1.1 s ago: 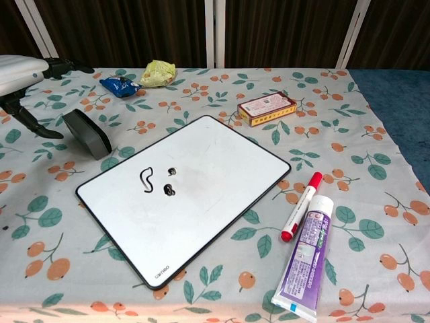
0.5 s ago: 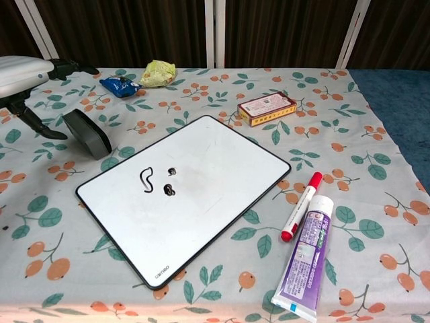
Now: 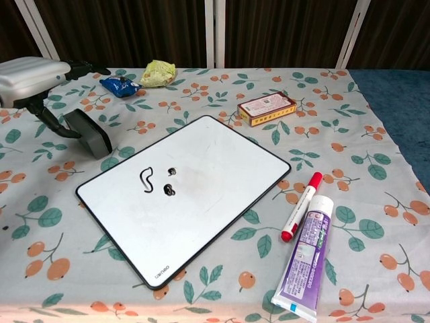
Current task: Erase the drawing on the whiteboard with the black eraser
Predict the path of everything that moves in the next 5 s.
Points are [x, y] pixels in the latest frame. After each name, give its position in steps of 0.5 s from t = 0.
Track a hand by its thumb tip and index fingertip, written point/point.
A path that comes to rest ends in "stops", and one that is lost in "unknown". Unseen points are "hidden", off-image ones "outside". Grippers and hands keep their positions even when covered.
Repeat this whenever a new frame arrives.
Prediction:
black eraser: [88, 133] [96, 130] [100, 128] [110, 124] [110, 124] [110, 124] [111, 122] [123, 123] [129, 146] [128, 182] [150, 180]
silver robot hand: [81, 136]/[110, 73] [94, 129]/[122, 67] [99, 126]/[126, 64] [105, 125]/[136, 65] [80, 139]/[126, 91] [95, 136]/[129, 111] [103, 132]/[126, 115] [114, 133]/[136, 115] [119, 156]/[144, 138] [117, 193]/[146, 174] [142, 193]/[167, 173]

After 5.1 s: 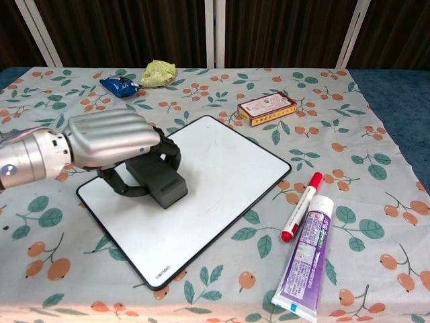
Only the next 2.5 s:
black eraser: [156, 178] [180, 157] [177, 156] [142, 183] [111, 150] [91, 121]
silver robot hand: [148, 191]/[173, 171] [174, 170]/[196, 149] [170, 169]/[193, 149] [134, 196]/[161, 177] [104, 163]/[130, 143] [85, 133]/[107, 112]

